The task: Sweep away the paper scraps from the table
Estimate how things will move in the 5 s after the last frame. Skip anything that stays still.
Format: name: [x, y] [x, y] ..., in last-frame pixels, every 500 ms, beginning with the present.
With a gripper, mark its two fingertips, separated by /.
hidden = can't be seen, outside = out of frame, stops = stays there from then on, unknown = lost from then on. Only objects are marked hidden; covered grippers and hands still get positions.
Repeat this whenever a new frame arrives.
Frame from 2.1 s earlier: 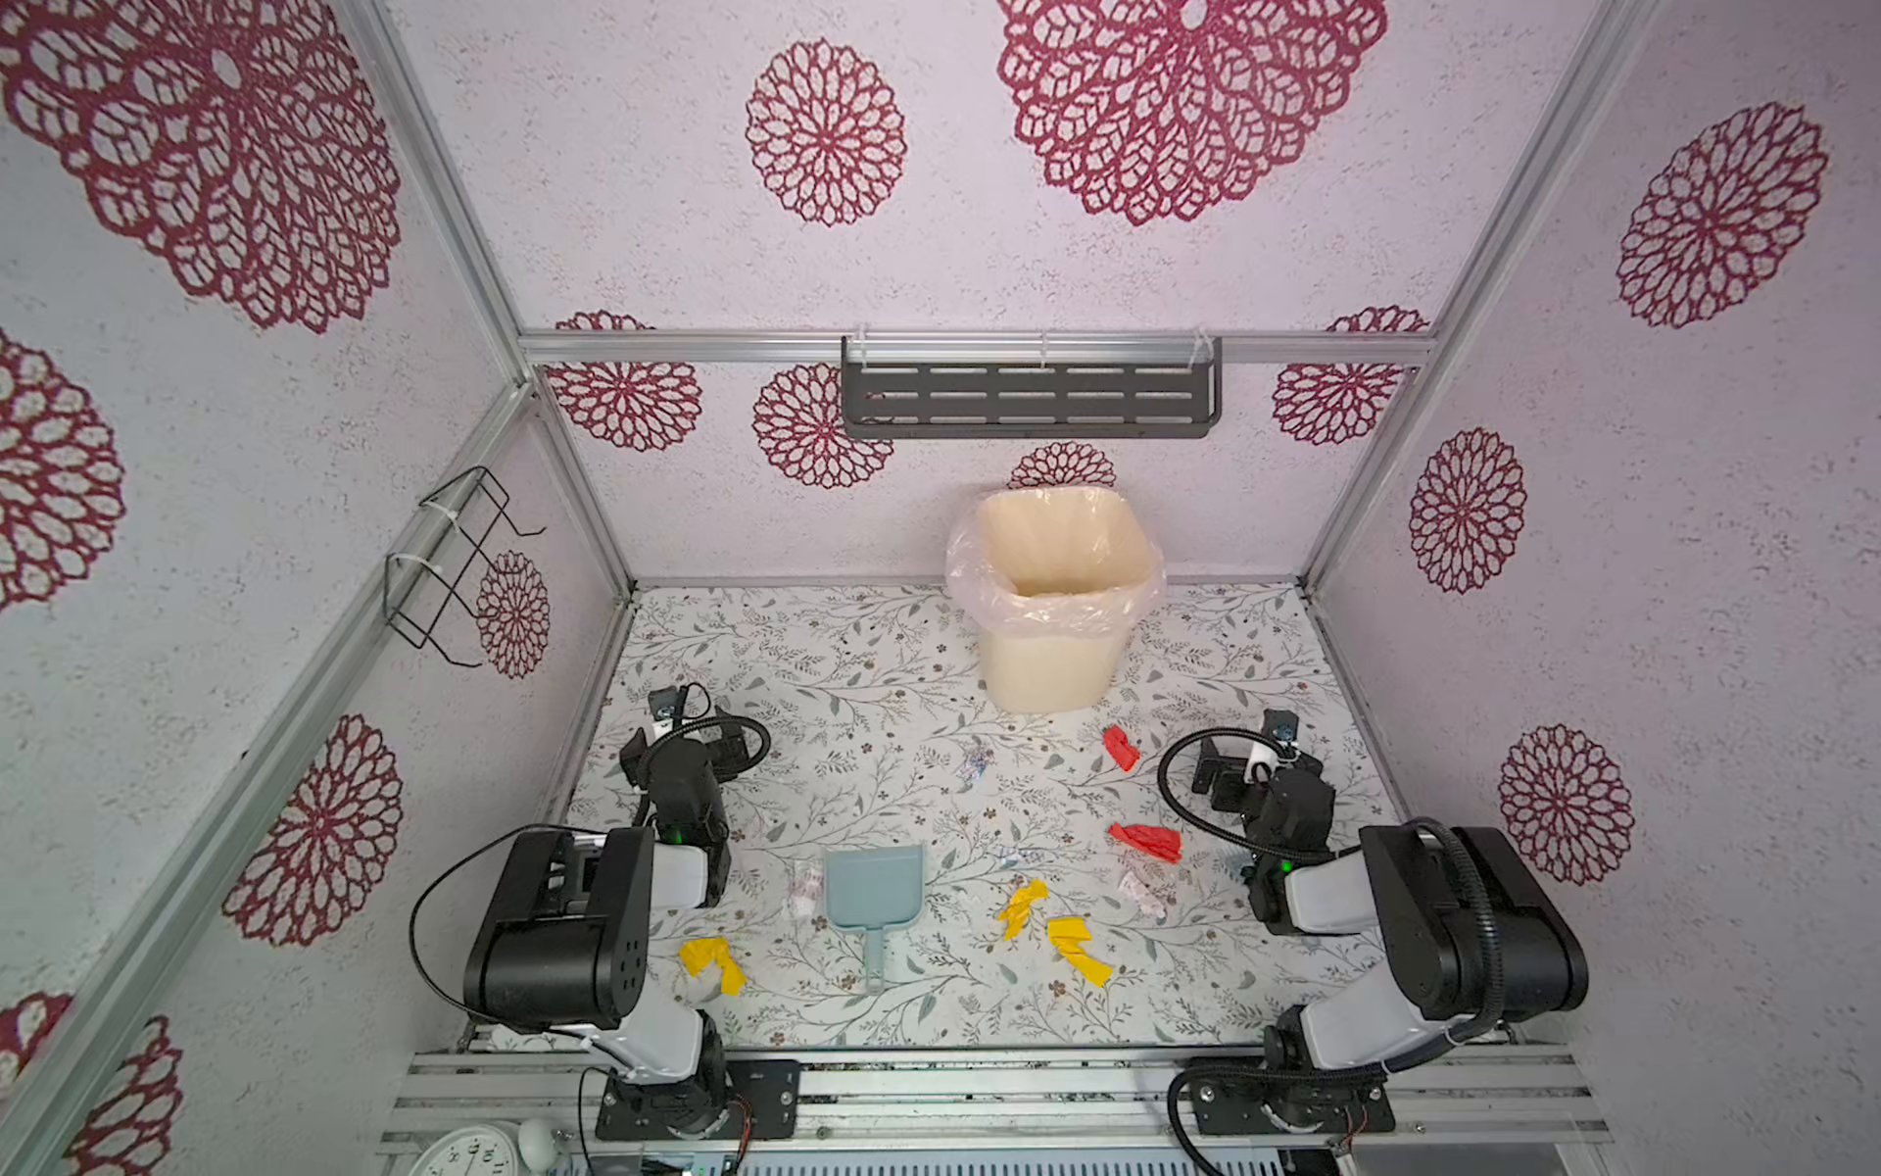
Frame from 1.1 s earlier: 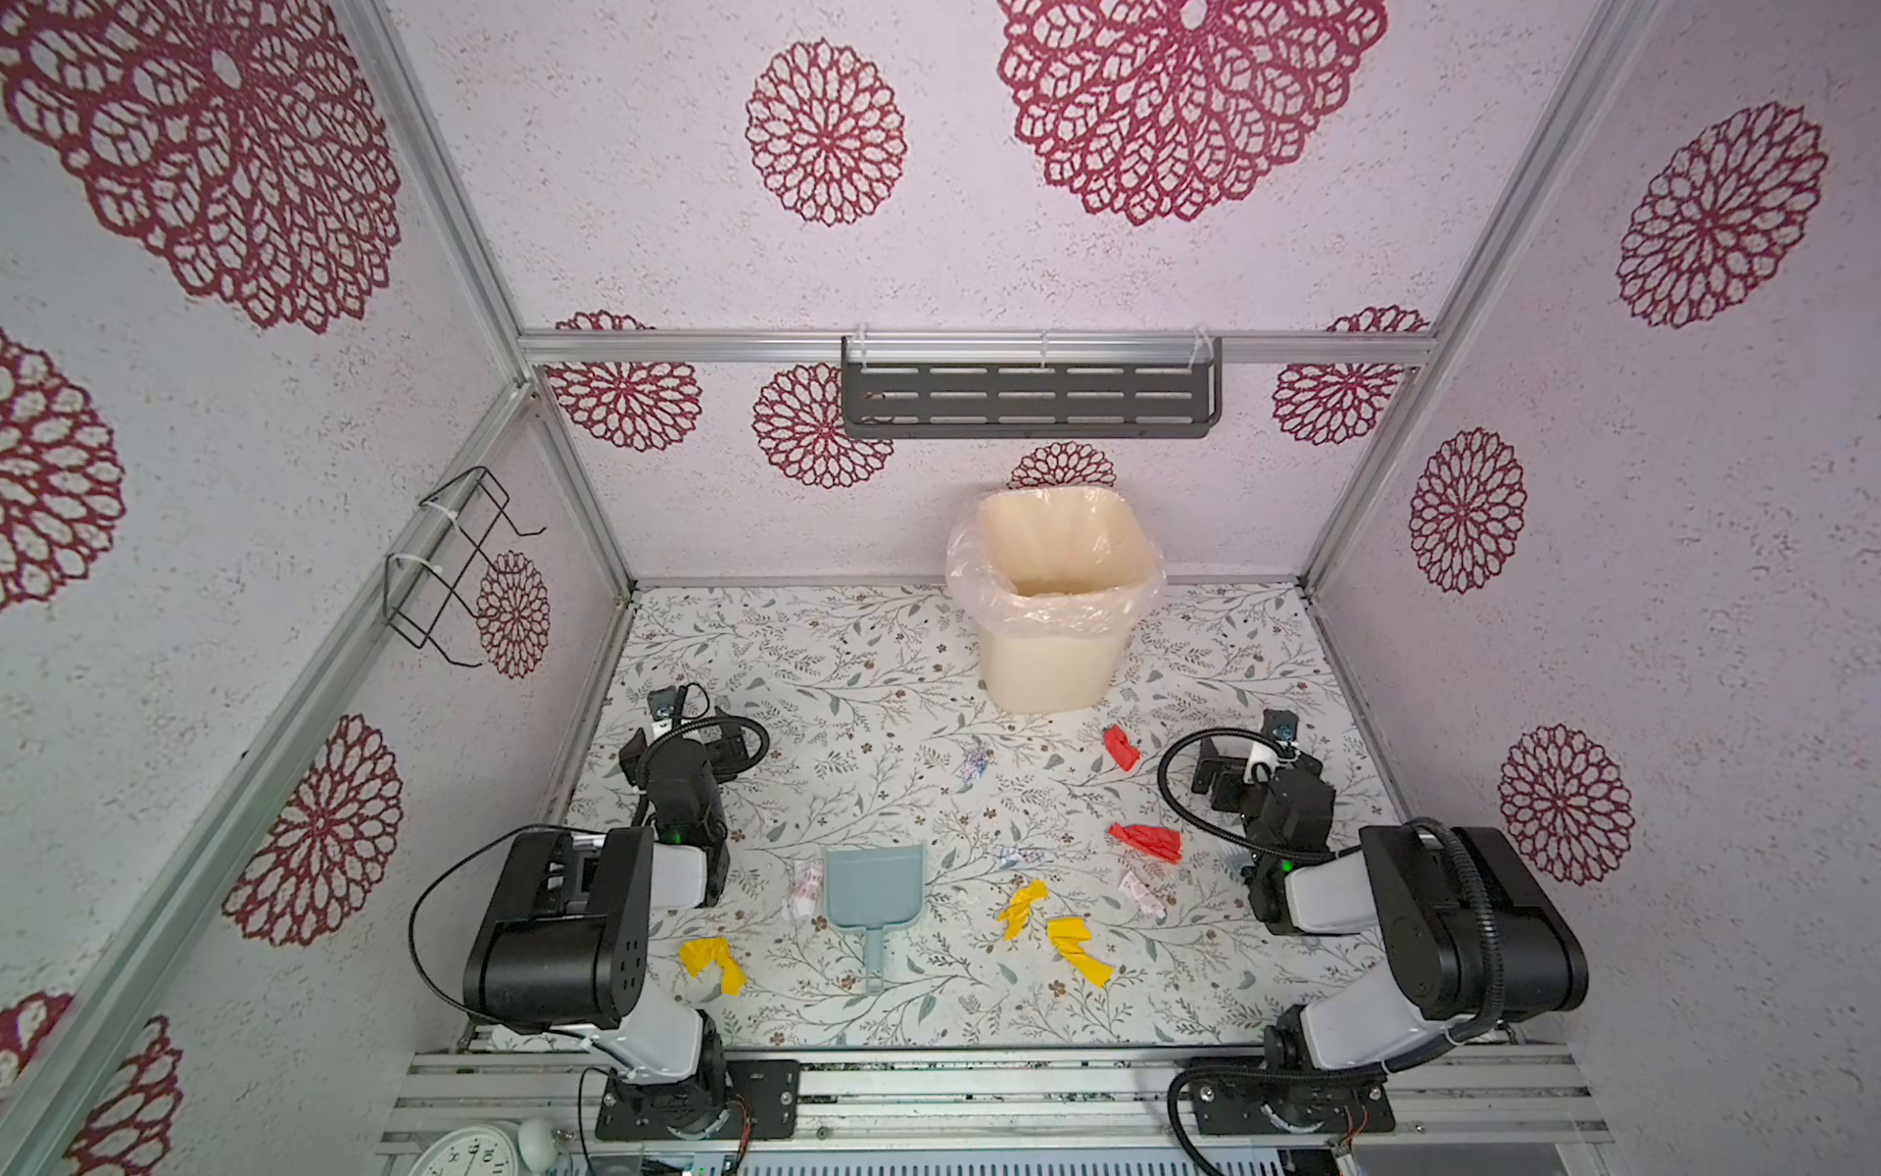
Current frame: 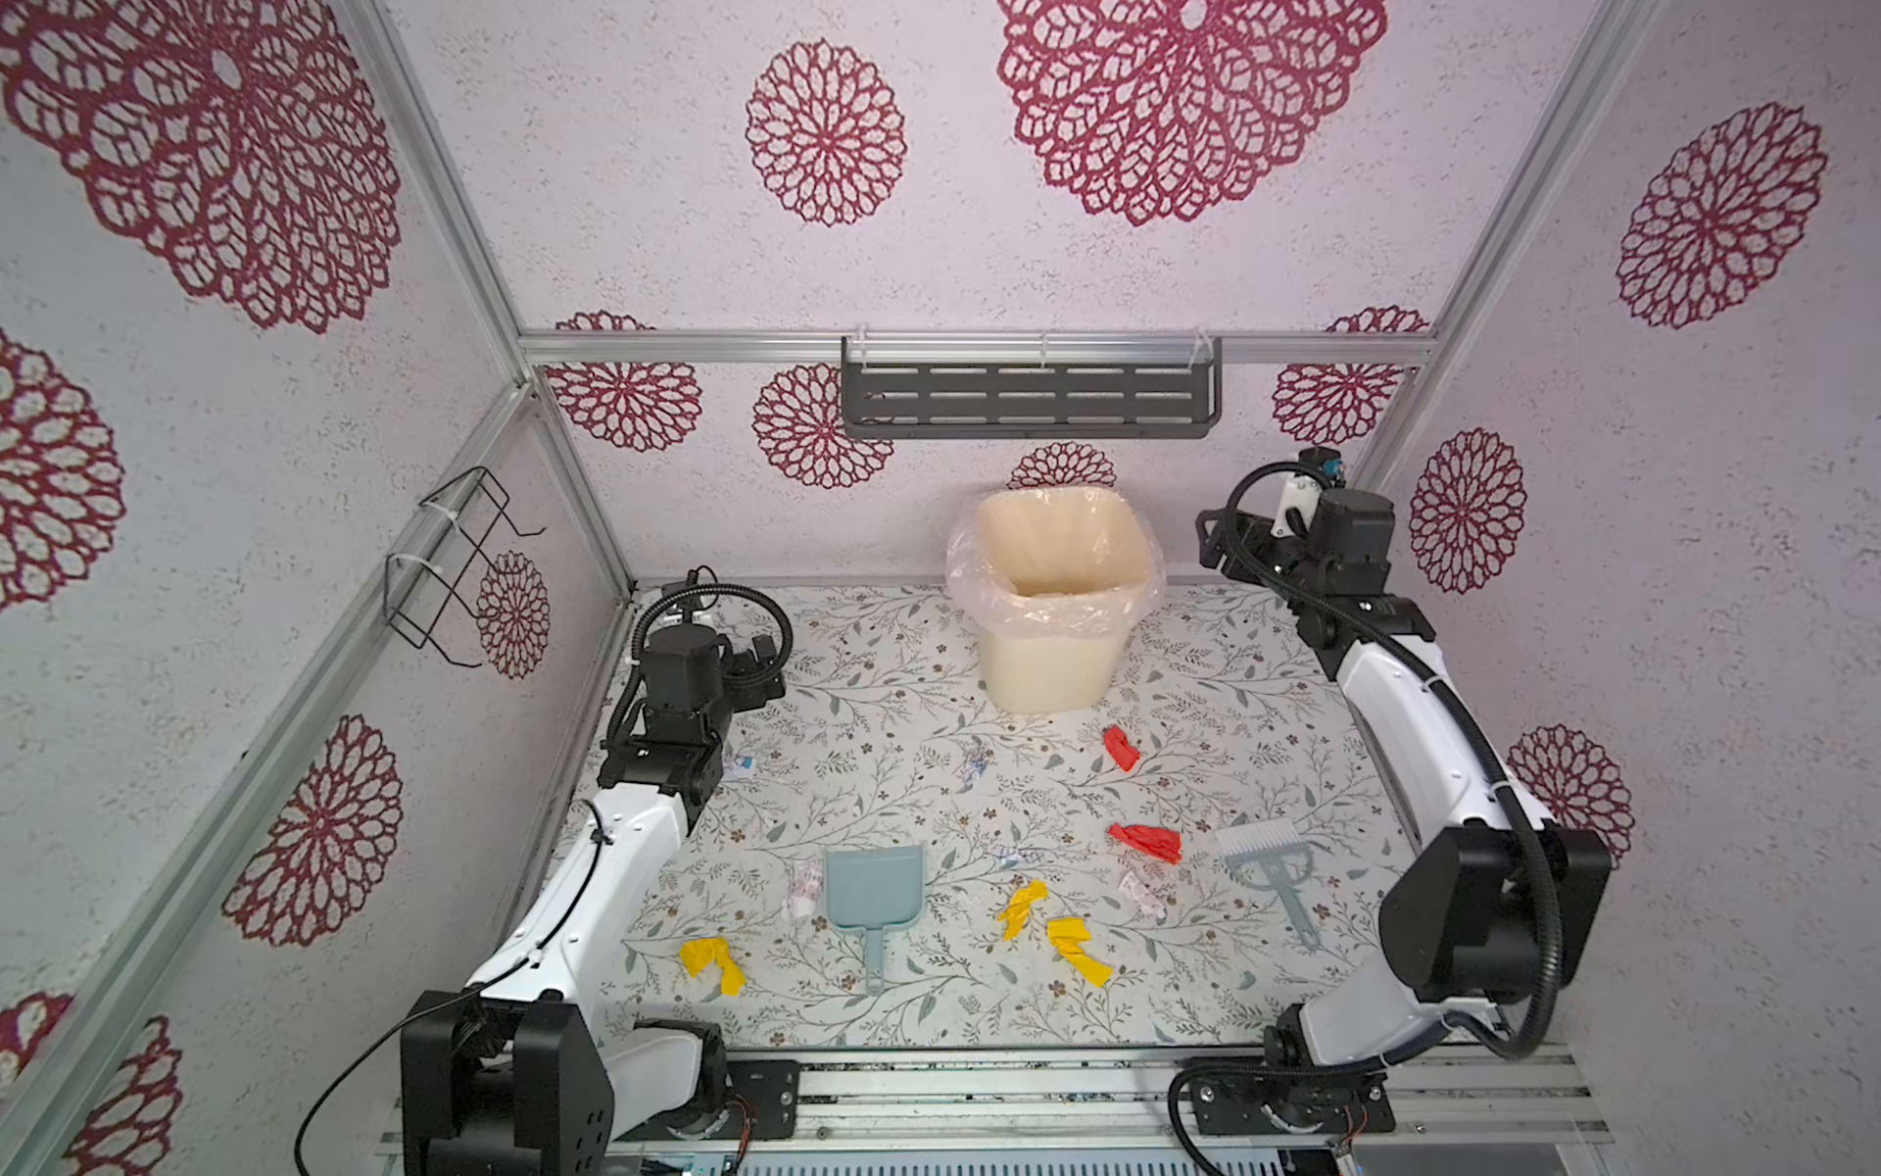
cream bin with plastic liner: [1055, 597] [1055, 597] [1048, 597] [1018, 600] [955, 614] [915, 628] [902, 631] stops
robot's left gripper: [683, 657]/[763, 641] [705, 667]/[782, 652] [705, 673]/[782, 658] [700, 673]/[779, 657] [688, 683]/[769, 667] [664, 695]/[749, 676] [658, 702]/[744, 682] [670, 696]/[755, 678] [710, 703]/[794, 693] [731, 727]/[813, 721] [743, 740]/[825, 737]
robot's right gripper: [1203, 517]/[1263, 532] [1122, 530]/[1164, 543] [1107, 544]/[1141, 553] [1074, 561]/[1106, 566] [1006, 578]/[1035, 578] [951, 590]/[980, 588] [944, 586]/[995, 583] [996, 530]/[1055, 527] [1121, 626]/[1189, 634] [1217, 798]/[1285, 836] [1274, 843]/[1334, 903]

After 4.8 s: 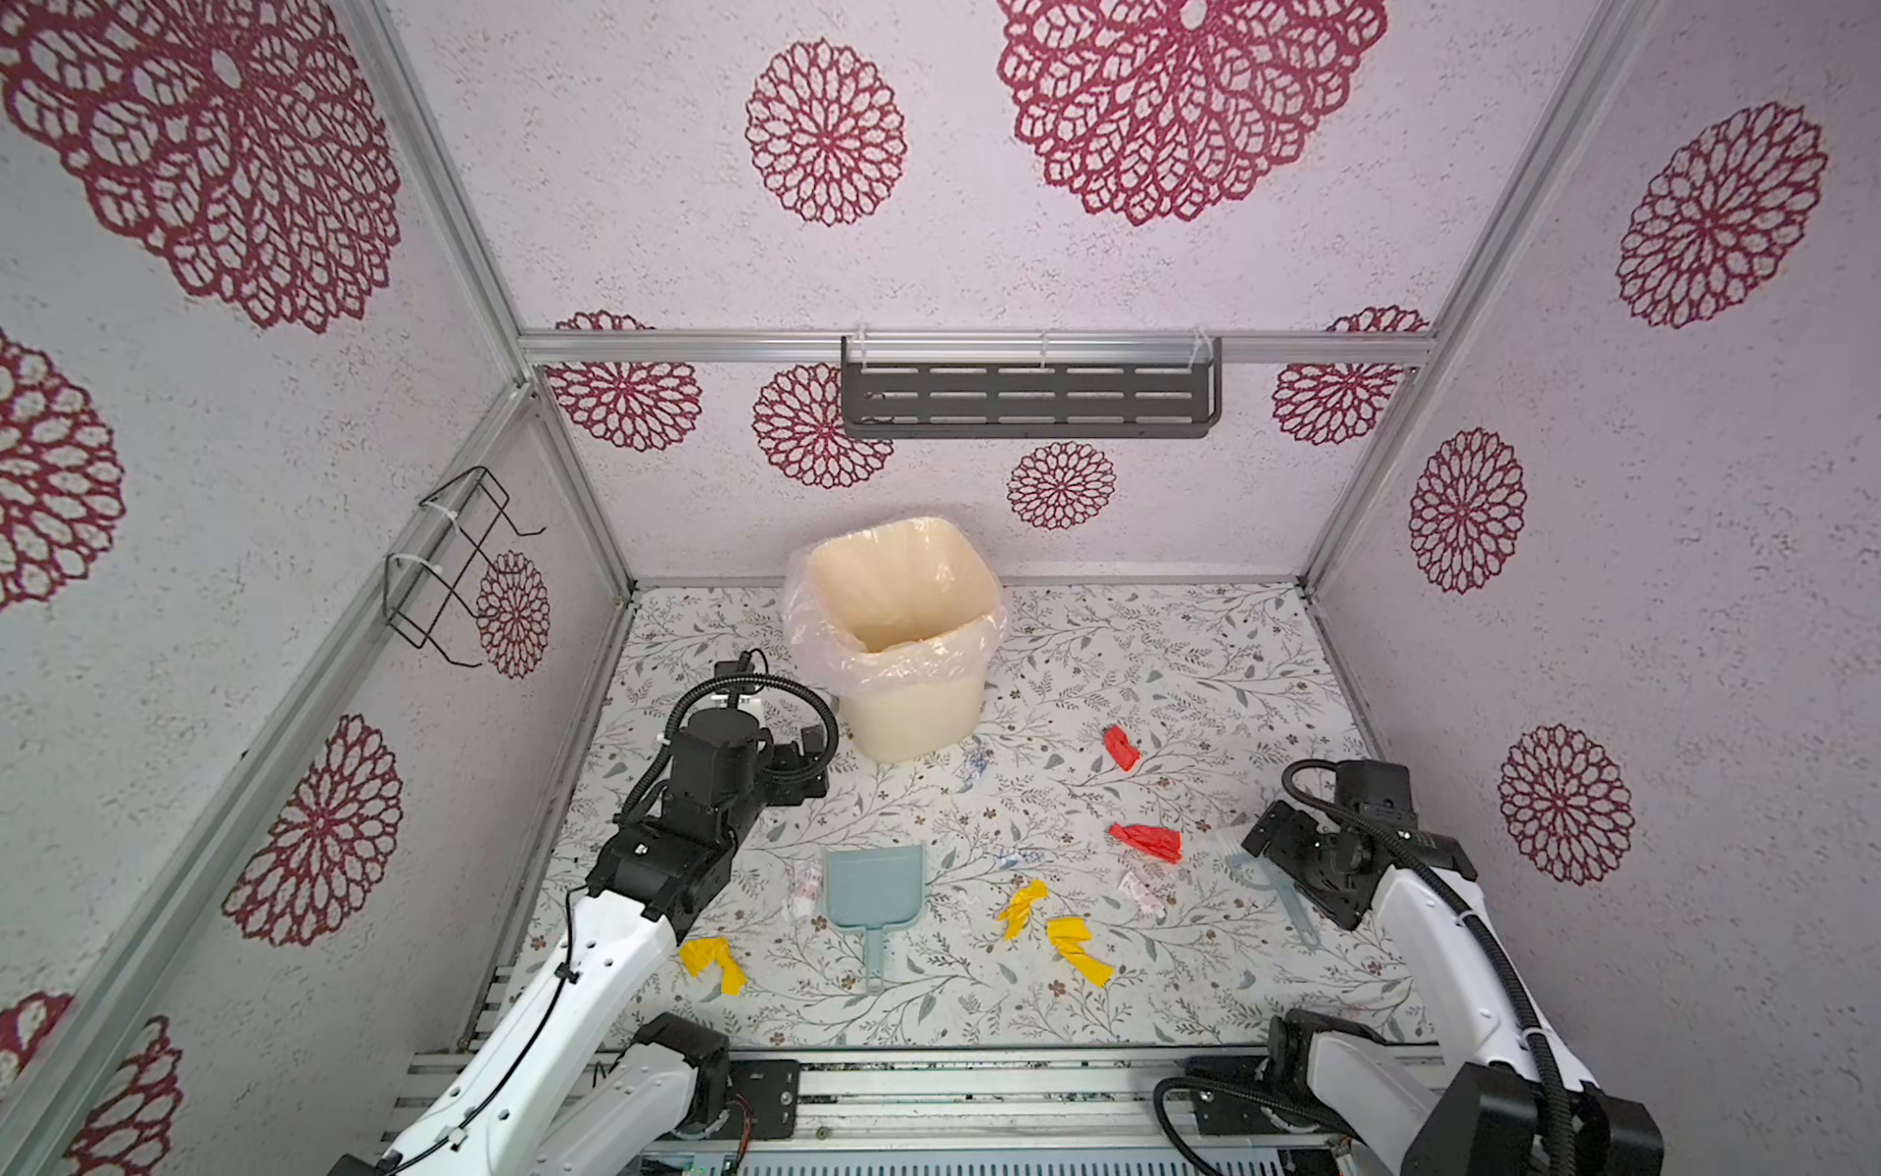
robot's left gripper: [739, 735]/[821, 732] [746, 741]/[827, 738] [746, 742]/[827, 739] [748, 746]/[828, 742] [754, 747]/[834, 745] [755, 748]/[836, 746] [754, 754]/[834, 751] [751, 758]/[832, 755] [753, 758]/[834, 756] [767, 732]/[850, 732] [829, 671]/[913, 679]
robot's right gripper: [1253, 839]/[1316, 891] [1281, 847]/[1336, 913] [1261, 846]/[1308, 913] [1221, 861]/[1275, 923] [1233, 885]/[1278, 927] [1245, 894]/[1272, 918] [1247, 895]/[1269, 912] [1252, 897]/[1266, 908] [1253, 899]/[1266, 909] [1256, 866]/[1270, 875] [1231, 768]/[1246, 774]

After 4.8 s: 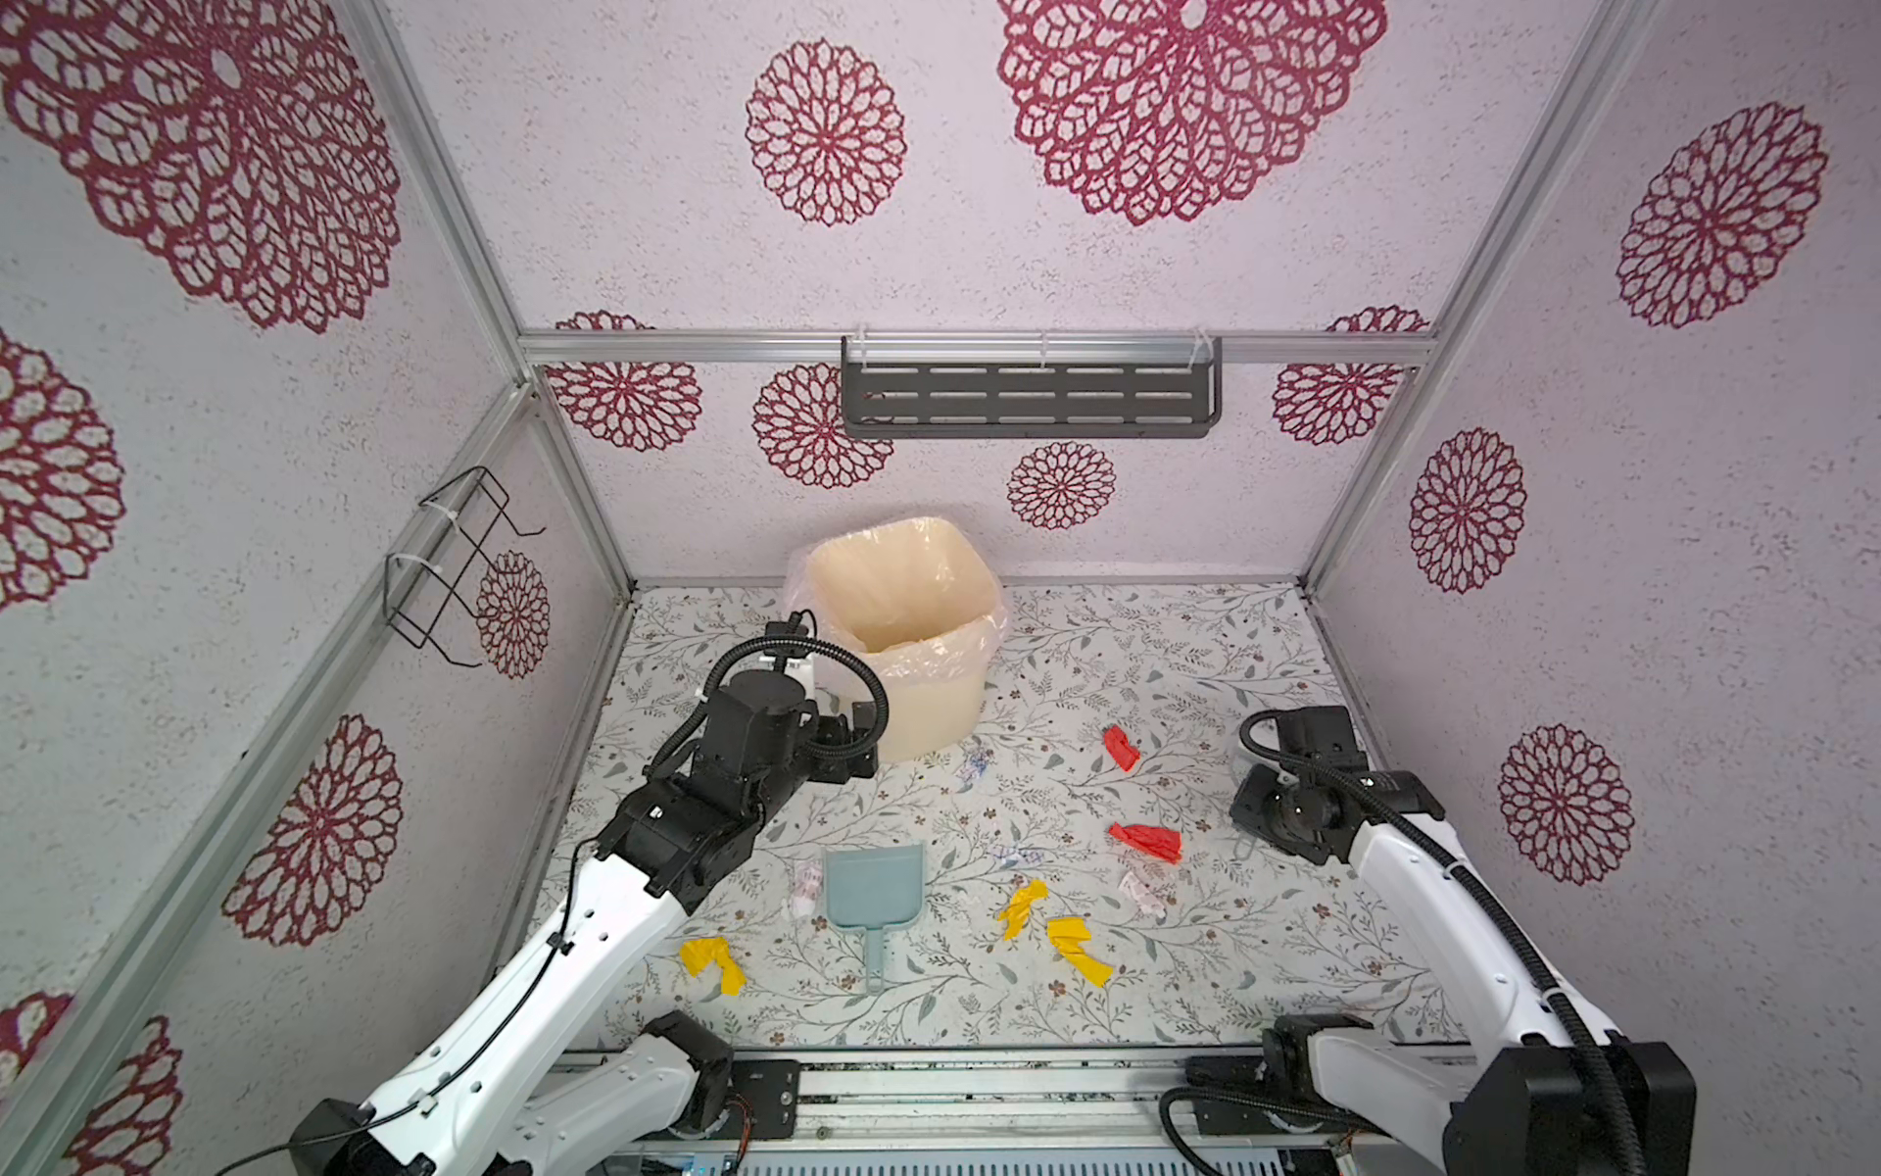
light blue brush with white bristles: hidden [1143, 644] [1118, 636] [1076, 624] [1035, 612] [1045, 582] [1055, 553] [1060, 534] stops
robot's left gripper: [794, 704]/[878, 709] [900, 628]/[978, 636] [987, 615]/[1035, 605] [1011, 616]/[1041, 607] [1032, 612]/[1038, 610] [1022, 595]/[1027, 593] [1046, 536]/[1049, 534] stops
robot's right gripper: [1250, 814]/[1264, 822] [1169, 716]/[1184, 719] [1107, 673]/[1122, 674] [1056, 666]/[1071, 666] [1035, 671]/[1053, 669] [1025, 660]/[1100, 656] [1072, 630]/[1096, 645] [1104, 603]/[1105, 611] stops

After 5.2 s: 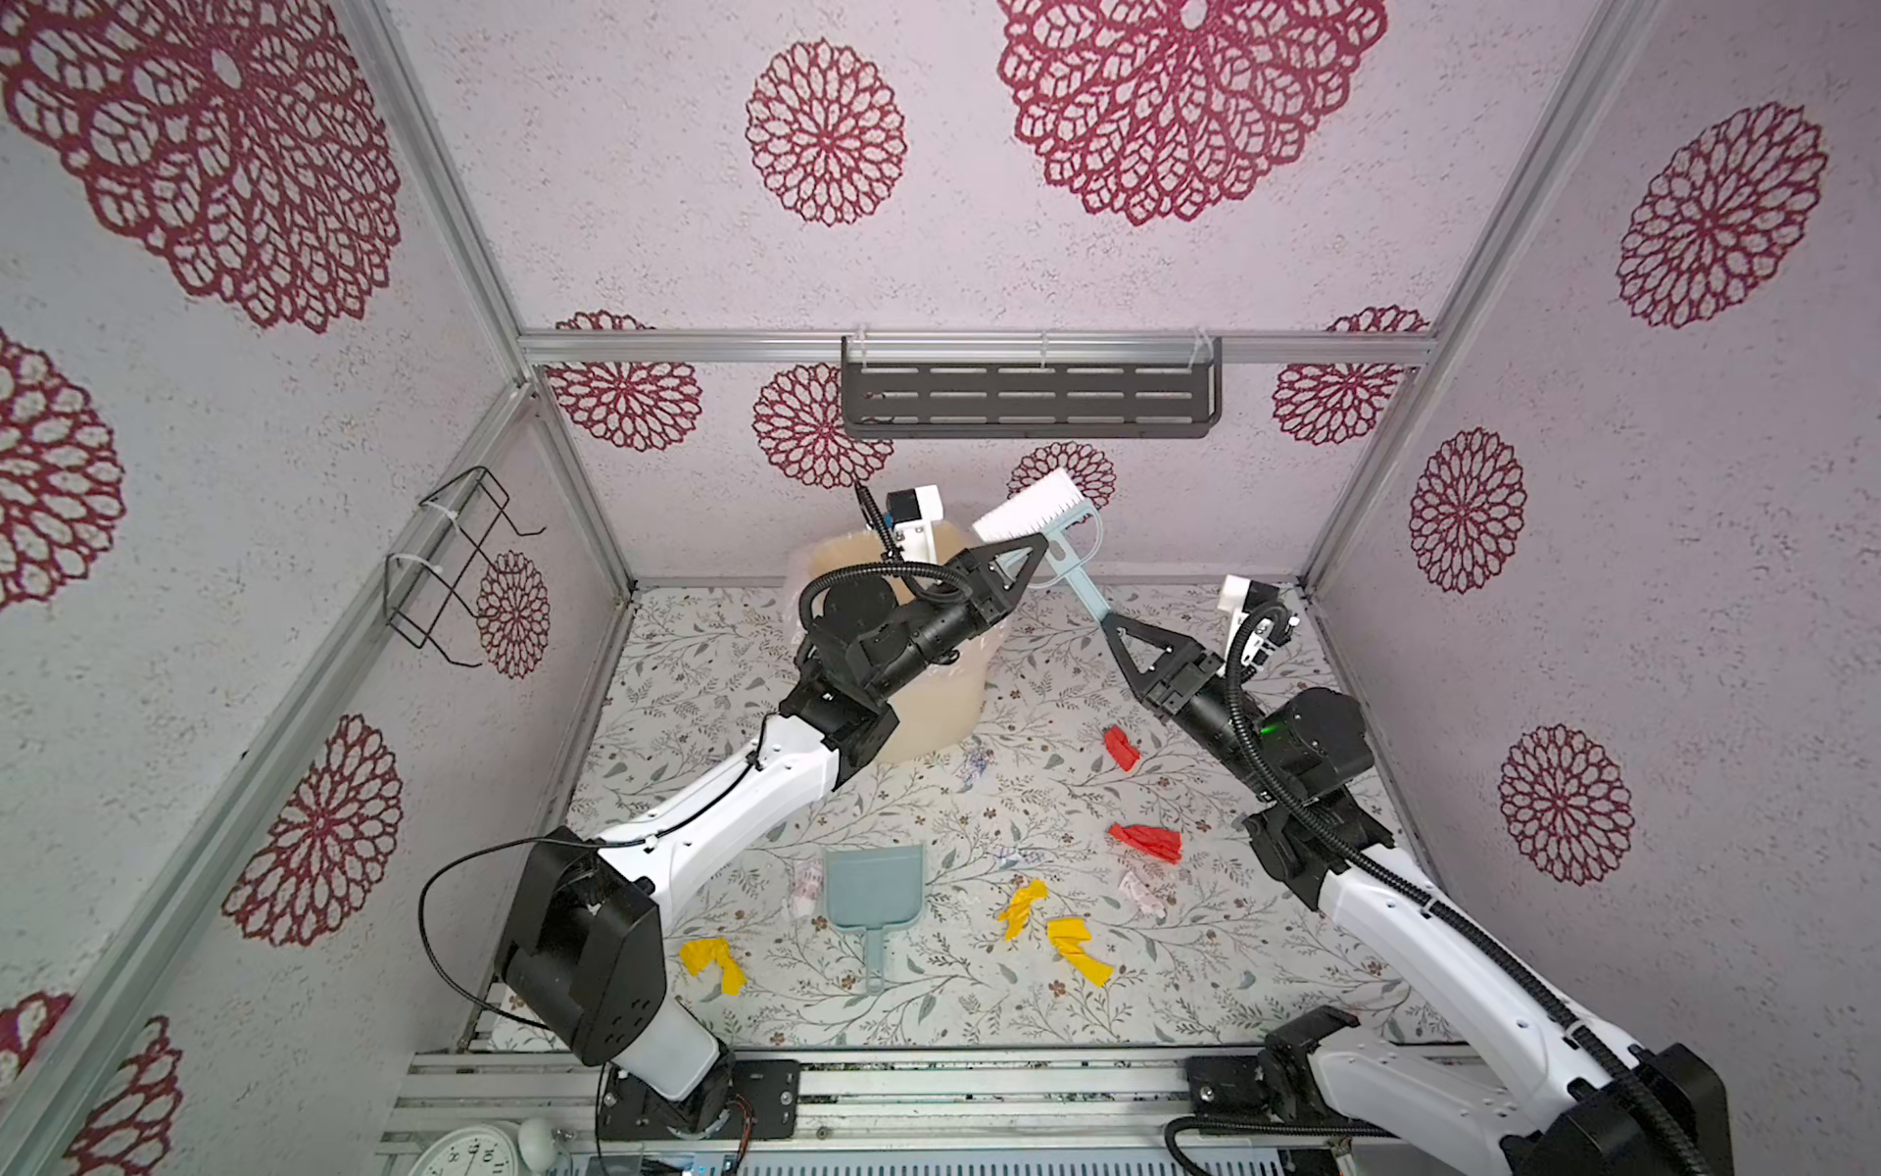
light blue brush with white bristles: [1052, 529] [1049, 529] [1067, 532] [1116, 527] [1156, 550] [1162, 584] [1163, 603] stops
robot's left gripper: [1038, 542]/[1041, 539] [1035, 546]/[1041, 540] [1013, 562]/[1045, 535] [923, 628]/[974, 599] [863, 822]/[944, 805] [844, 958]/[929, 953] [841, 968]/[908, 962] [856, 966]/[909, 959] [856, 969]/[897, 962] stops
robot's right gripper: [1108, 616]/[1108, 621] [1110, 616]/[1110, 618] [1122, 615]/[1122, 616] [1170, 604]/[1171, 605] [1219, 624]/[1219, 626] [1220, 660]/[1220, 662] stops

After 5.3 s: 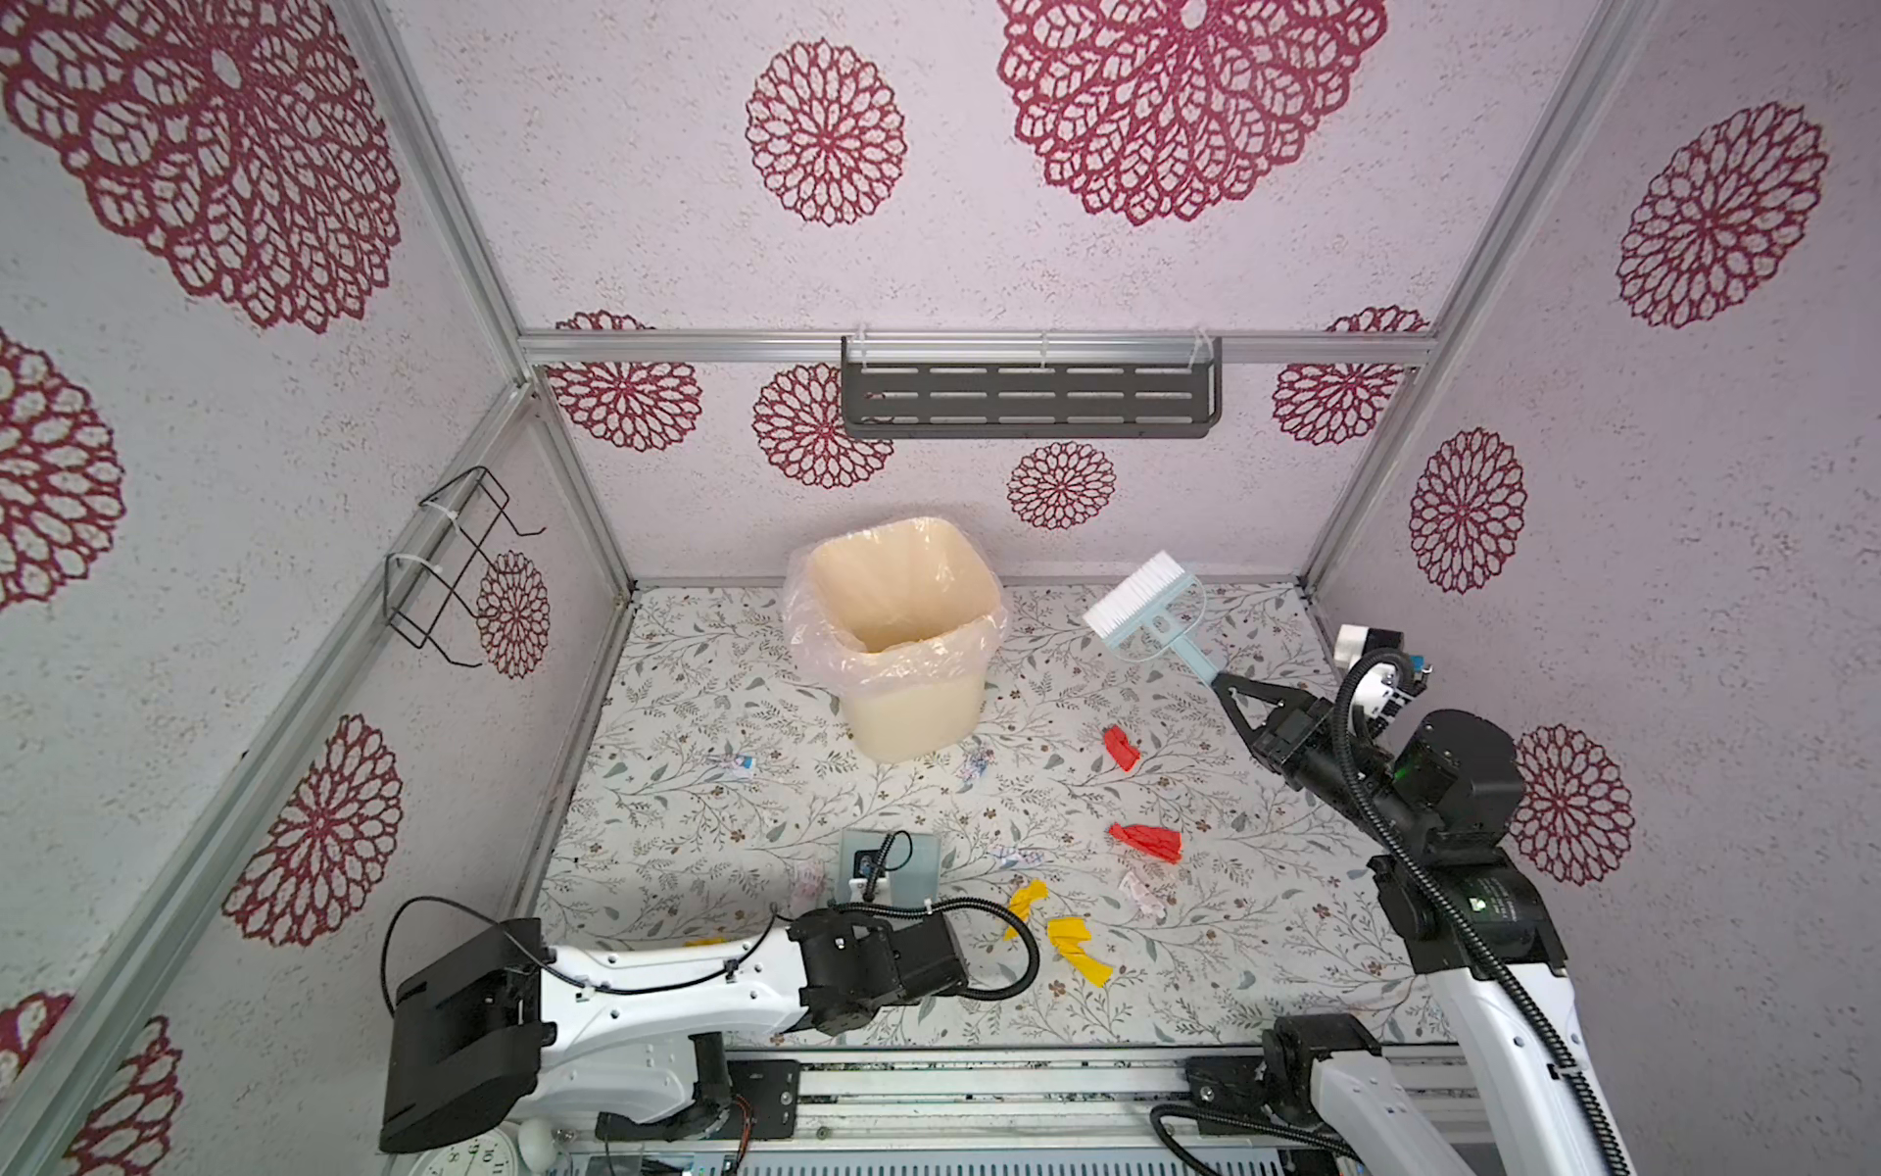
light blue brush with white bristles: [1152, 614] [1145, 695] [1113, 774] [1096, 795] [1087, 798] [1077, 799] [1067, 792] [1055, 788] [1032, 794] [1013, 799] [1010, 798]
blue-gray dustpan: [888, 879] [913, 885] [943, 879] [954, 876] stops
robot's left gripper: [874, 957]/[893, 956] [871, 962]/[891, 967] [892, 934]/[910, 942] stops
robot's right gripper: [1218, 678]/[1220, 681] [1209, 735]/[1212, 737] [1152, 782]/[1158, 782] [1128, 789]/[1134, 789] [1113, 794]/[1119, 793] [1094, 801]/[1099, 800] [1075, 791]/[1080, 790] [1078, 783]/[1084, 781] [1052, 802]/[1057, 800] [1016, 810]/[1020, 808] [1045, 784]/[1049, 782]

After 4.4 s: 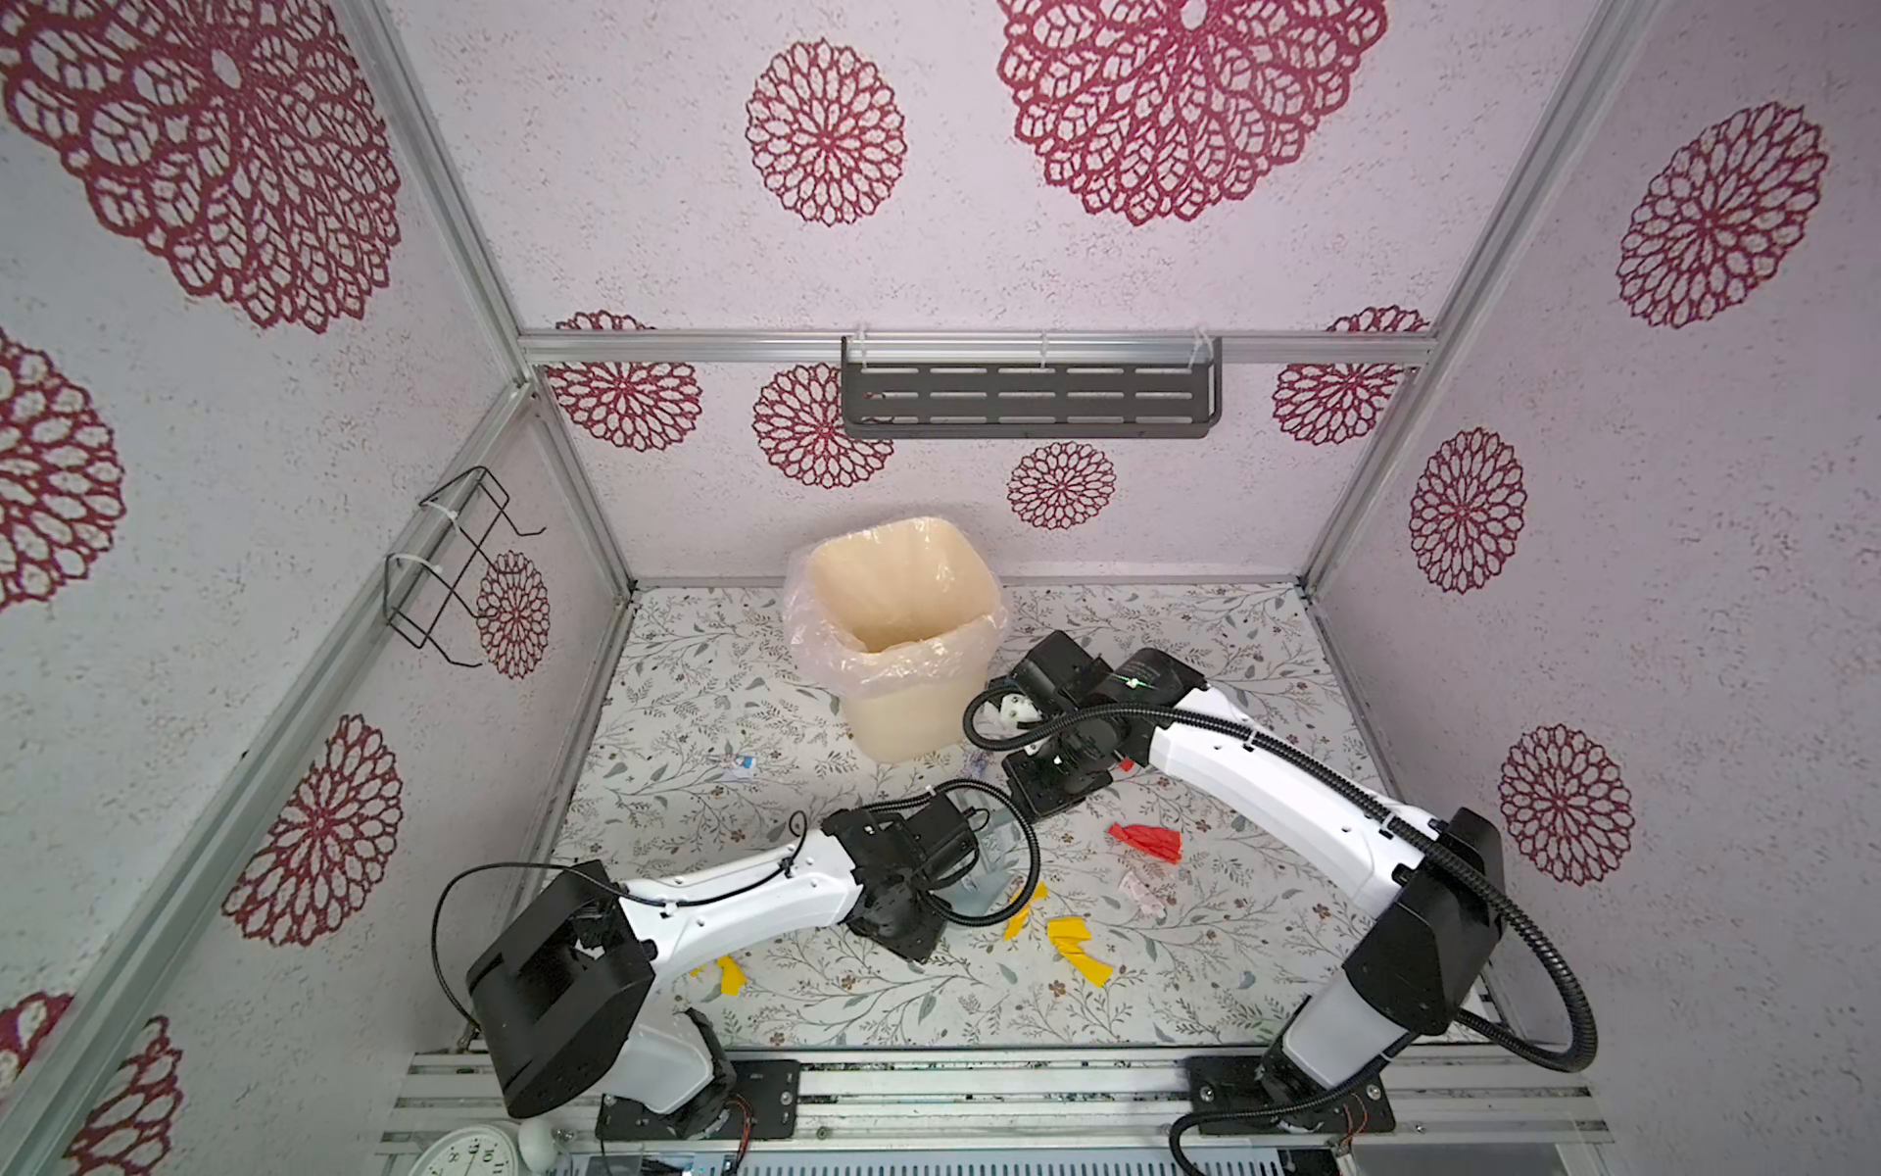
light blue brush with white bristles: [1014, 800] [1011, 798] [1008, 797] [1003, 789] [1003, 782] [1000, 796] [1002, 780] [1077, 755] [1103, 747] [1112, 743] [1115, 735]
blue-gray dustpan: [961, 870] [961, 870] [961, 870] [961, 870] [961, 870] [961, 869] [959, 863] [960, 857] [916, 777] [860, 679] [831, 604]
small pale blue paper scrap: [996, 856] hidden hidden hidden hidden hidden hidden hidden hidden hidden [839, 612]
robot's left gripper: [903, 932]/[919, 941] [901, 935]/[917, 944] [902, 933]/[919, 942] [903, 932]/[919, 940] [902, 929]/[919, 938] [903, 928]/[919, 937] [900, 922]/[917, 931] [908, 922]/[925, 932] [913, 854]/[934, 864] [795, 728]/[818, 731] [790, 661]/[811, 665]
robot's right gripper: [1016, 808]/[1021, 806] [1047, 784]/[1052, 782] [1010, 798]/[1014, 796] [1009, 801]/[1014, 800] [1042, 800]/[1047, 798] [1014, 808]/[1019, 807] [1032, 790]/[1037, 789] [1121, 752]/[1126, 752] [1168, 767]/[1173, 768] [1171, 751]/[1176, 753] [1170, 745]/[1174, 747]

